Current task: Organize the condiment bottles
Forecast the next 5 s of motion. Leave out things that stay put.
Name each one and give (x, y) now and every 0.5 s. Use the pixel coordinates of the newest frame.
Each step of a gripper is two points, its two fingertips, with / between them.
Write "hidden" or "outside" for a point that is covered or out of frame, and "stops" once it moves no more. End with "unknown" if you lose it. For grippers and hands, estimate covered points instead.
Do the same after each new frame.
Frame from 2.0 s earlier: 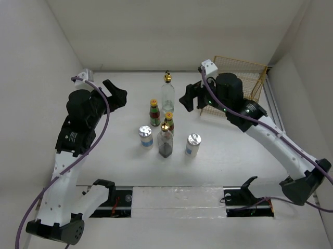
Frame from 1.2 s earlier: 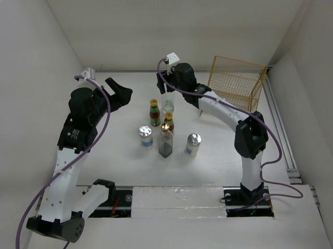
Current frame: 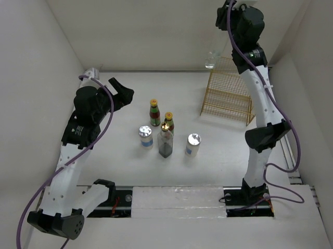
clear glass bottle with gold spout: (218, 45) (234, 47) (237, 49) (233, 50) (226, 66) (222, 71) stops
dark-bottomed glass bottle with gold spout: (165, 141) (165, 141) (165, 141) (165, 141) (165, 141) (165, 141) (165, 141) (165, 141) (166, 140) (171, 118) (198, 80)
robot's right gripper: (218, 8)/(226, 8) (241, 10)/(249, 11) (242, 17)/(249, 18) (241, 20)/(248, 22) (227, 51)/(233, 52) (221, 45)/(239, 48) (194, 108)/(206, 99) (168, 143)/(176, 127) (156, 132)/(165, 120) (154, 118)/(158, 113) (199, 34)/(206, 31)

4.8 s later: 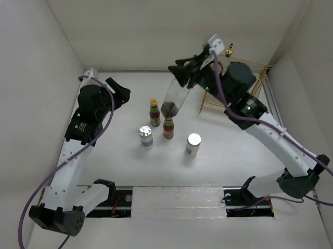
dark-bottomed glass bottle with gold spout: (176, 93) (232, 60) (254, 56) (258, 54) (250, 68) (245, 76) stops
red sauce bottle with yellow cap: (169, 126) (169, 126) (169, 126) (169, 126) (169, 126) (169, 126) (169, 126) (169, 126) (173, 121) (180, 110) (212, 75)
robot's left gripper: (118, 96)/(128, 90) (118, 97)/(129, 91) (119, 97)/(129, 91) (121, 98)/(131, 92) (121, 98)/(132, 92) (120, 98)/(133, 91) (120, 99)/(133, 91) (120, 99)/(133, 90) (120, 99)/(134, 90) (130, 100)/(145, 94) (130, 96)/(146, 91)
robot's right gripper: (170, 65)/(176, 60) (230, 24)/(238, 23) (258, 24)/(265, 25) (265, 22)/(272, 23) (256, 35)/(263, 36) (246, 55)/(256, 57) (226, 54)/(235, 53) (169, 121)/(180, 111) (163, 124)/(169, 118) (174, 104)/(181, 100) (219, 54)/(228, 54)

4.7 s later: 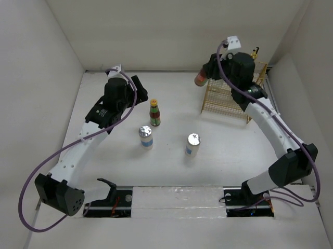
red sauce bottle with yellow cap: (206, 74) (219, 76) (224, 85) (223, 88) stops
green-labelled sauce bottle with yellow cap: (155, 114) (155, 114) (155, 114) (155, 114) (155, 114) (155, 114) (197, 86) (237, 66) (251, 76) (247, 84) (241, 93)
robot's left gripper: (130, 96)/(146, 91) (128, 95)/(144, 90) (127, 95)/(143, 91) (127, 96)/(143, 91) (125, 81)/(132, 78) (117, 84)/(133, 79) (120, 88)/(136, 83) (126, 88)/(141, 83) (129, 88)/(144, 83) (130, 90)/(145, 86) (130, 91)/(146, 86)
robot's right gripper: (203, 65)/(212, 64) (224, 60)/(233, 60) (222, 76)/(230, 76) (217, 76)/(233, 76) (172, 90)/(183, 83) (149, 111)/(155, 104) (162, 94)/(168, 90) (243, 55)/(252, 55) (253, 65)/(261, 66) (248, 75)/(255, 76) (241, 84)/(251, 85)

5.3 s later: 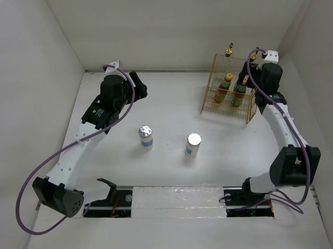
blue-labelled shaker with silver lid: (146, 137) (146, 137) (146, 137) (170, 100) (218, 84) (221, 91) (218, 98) stops
white shaker with silver lid: (193, 145) (193, 145) (193, 145) (193, 145) (193, 145) (193, 145) (193, 145) (193, 145) (193, 145) (199, 136) (223, 107)
robot's left gripper: (130, 91)/(146, 86) (126, 79)/(139, 74) (118, 87)/(134, 80) (125, 97)/(140, 91) (136, 96)/(151, 91) (138, 96)/(152, 91) (137, 96)/(152, 91) (135, 96)/(151, 91) (134, 95)/(150, 90) (131, 95)/(147, 90) (131, 89)/(151, 83)
robot's right gripper: (240, 74)/(255, 76) (156, 127)/(166, 114) (141, 142)/(149, 130) (160, 105)/(169, 97) (217, 77)/(228, 75) (217, 85)/(227, 84) (212, 95)/(223, 94) (209, 92)/(226, 90) (190, 133)/(203, 124) (186, 143)/(196, 137) (229, 91)/(243, 91)

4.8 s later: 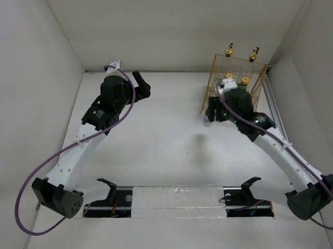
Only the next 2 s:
white shaker with silver lid: (212, 114) (242, 97) (242, 99) (239, 103) (239, 103)
robot's left gripper: (130, 91)/(150, 86) (131, 89)/(151, 84) (130, 91)/(150, 86) (130, 96)/(150, 91) (125, 99)/(144, 94)
robot's right gripper: (206, 112)/(218, 109) (240, 90)/(253, 92) (238, 94)/(250, 95) (235, 91)/(252, 94) (221, 104)/(239, 100)

